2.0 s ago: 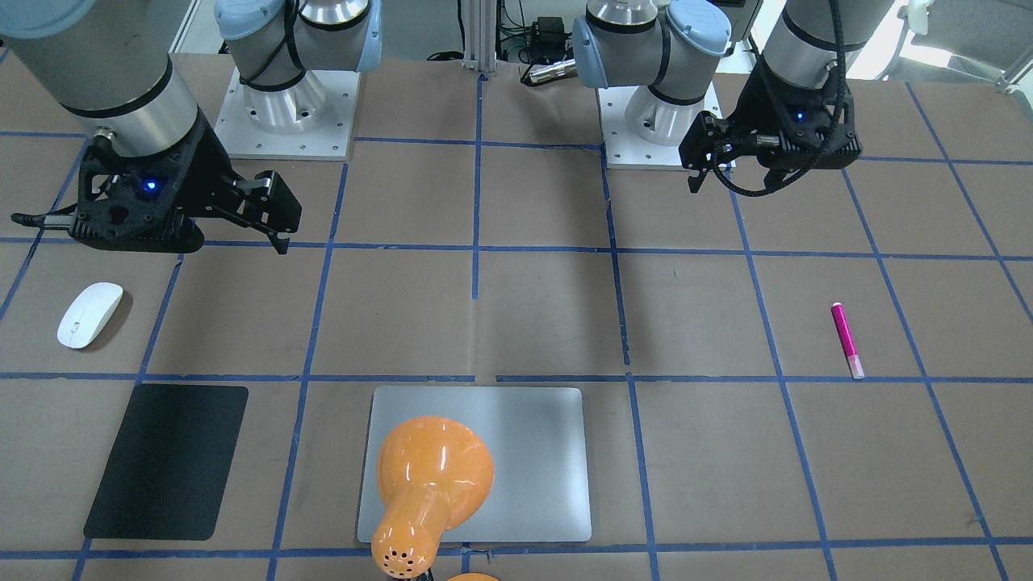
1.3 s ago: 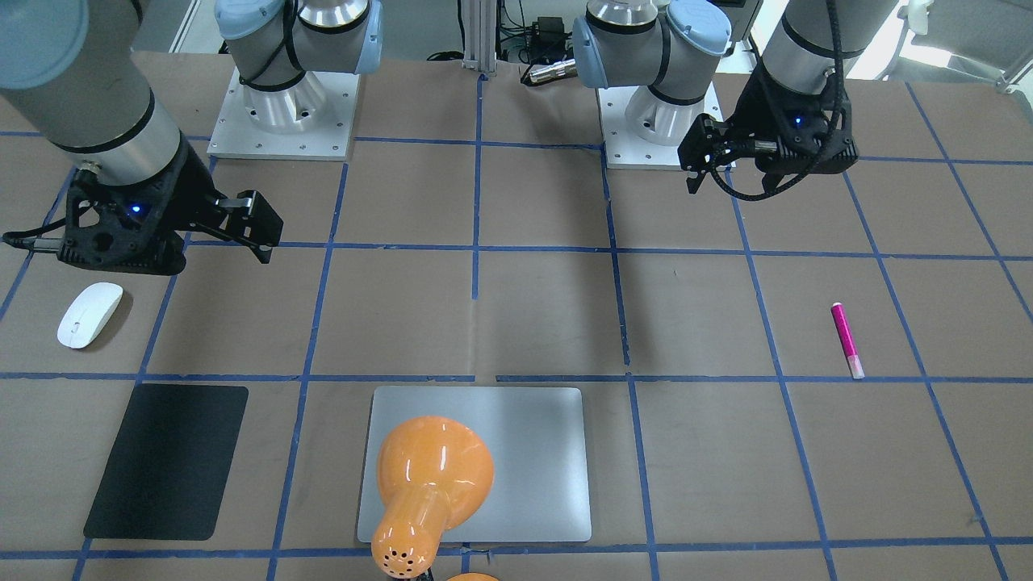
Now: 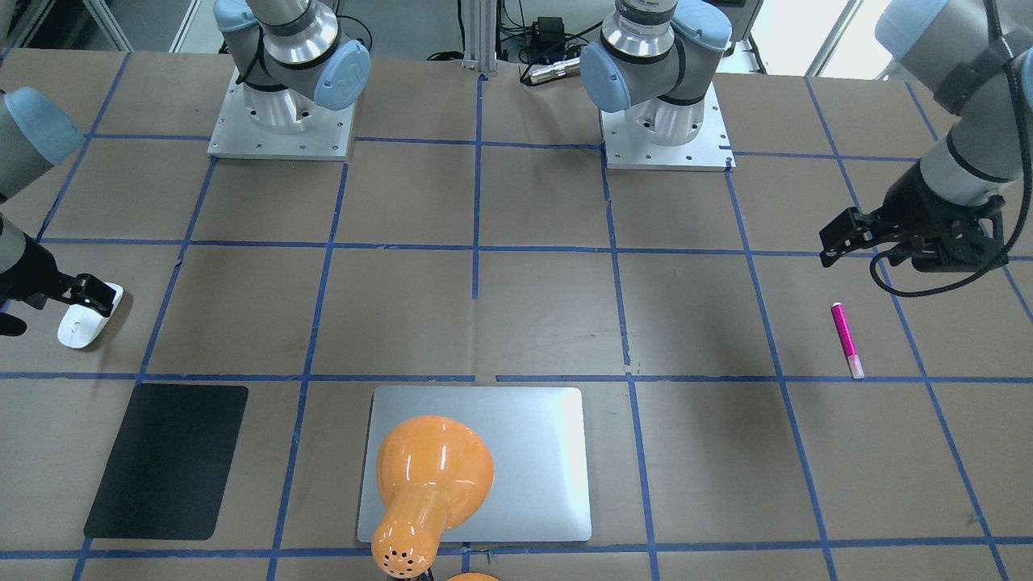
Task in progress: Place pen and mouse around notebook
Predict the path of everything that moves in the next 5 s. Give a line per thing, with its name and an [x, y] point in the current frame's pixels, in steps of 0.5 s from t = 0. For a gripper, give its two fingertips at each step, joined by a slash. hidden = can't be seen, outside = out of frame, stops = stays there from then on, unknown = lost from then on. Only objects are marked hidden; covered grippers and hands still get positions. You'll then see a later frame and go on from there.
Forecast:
white computer mouse: [90, 315] [88, 315] [86, 315] [84, 315] [113, 362] [145, 416] [162, 439] stops
pink pen: [847, 341] [847, 341] [847, 341] [847, 341] [847, 341] [847, 341] [847, 341] [847, 341] [845, 345] [843, 348] [715, 344]
robot's left gripper: [883, 261]/[822, 262] [892, 302]/[834, 301] [888, 314]/[835, 313] [884, 323]/[834, 323] [881, 328]/[832, 328] [867, 331]/[833, 332] [853, 332]/[838, 333] [851, 332]/[842, 333] [876, 323]/[868, 325] [844, 339]/[835, 343] [710, 344]/[704, 351]
robot's right gripper: [107, 311]/[45, 304] [115, 320]/[57, 313] [120, 321]/[66, 316] [107, 321]/[69, 317] [72, 349]/[27, 345] [160, 424]/[115, 423] [191, 447]/[148, 445] [203, 448]/[131, 447] [231, 342]/[147, 340] [254, 250]/[168, 248] [274, 247]/[192, 243]

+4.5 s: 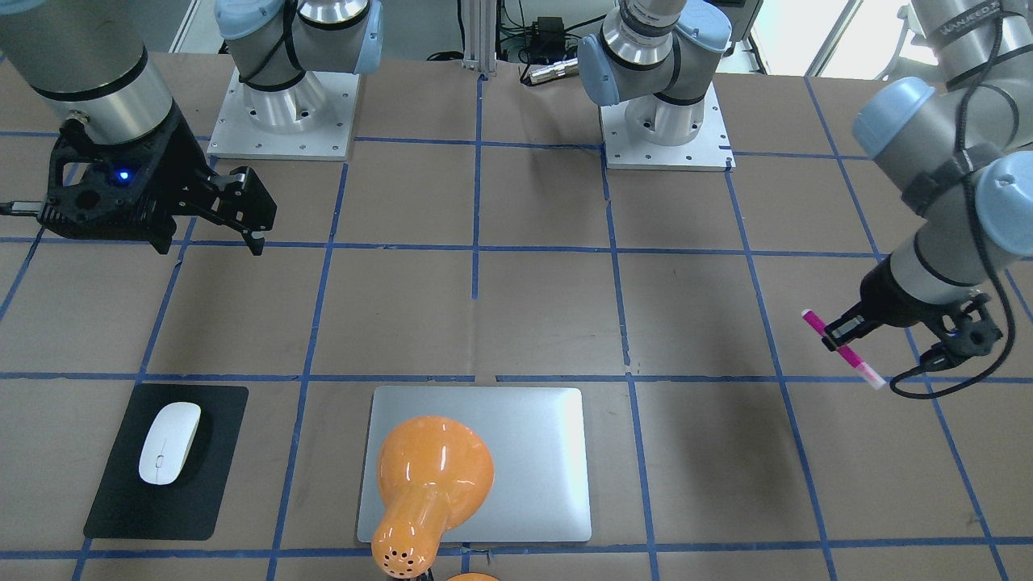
pink pen: [843, 349] [709, 344] [614, 338] [546, 331] [498, 328] [489, 335] [482, 337] stops
robot's left gripper: [839, 339]/[830, 344] [704, 343]/[698, 351] [588, 324]/[584, 333] [517, 314]/[513, 323] [492, 324]/[489, 333] [472, 330]/[470, 339] [470, 329]/[468, 339] [471, 326]/[468, 339] [480, 303]/[457, 349] [516, 322]/[465, 345] [596, 334]/[537, 337]
robot's right gripper: [255, 249]/[170, 247] [274, 248]/[192, 243] stops

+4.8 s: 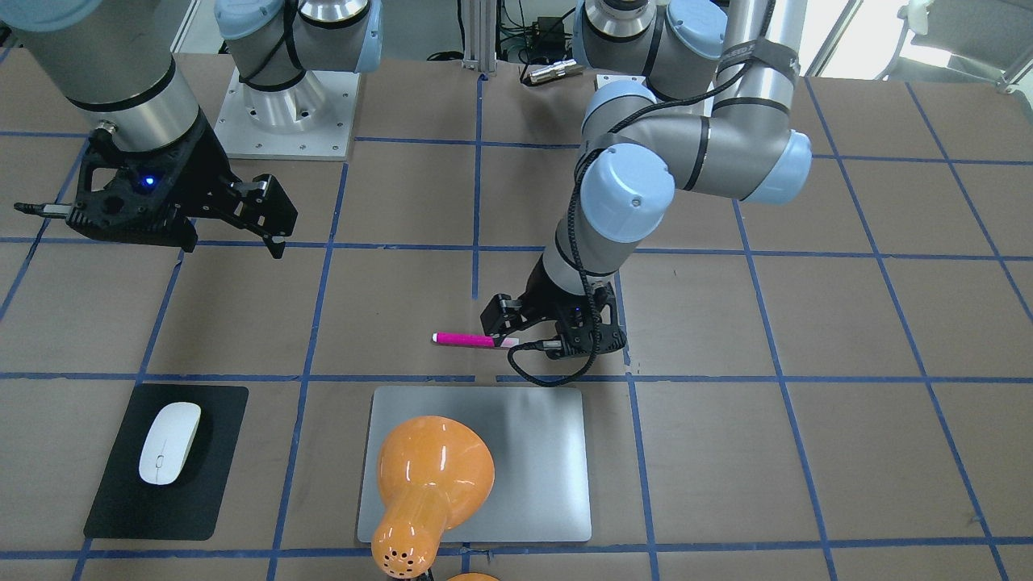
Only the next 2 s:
robot's left gripper: [557, 332]/[499, 340] [669, 321]/[608, 323] [734, 277]/[669, 279] [744, 233]/[677, 235] [742, 212]/[675, 214]

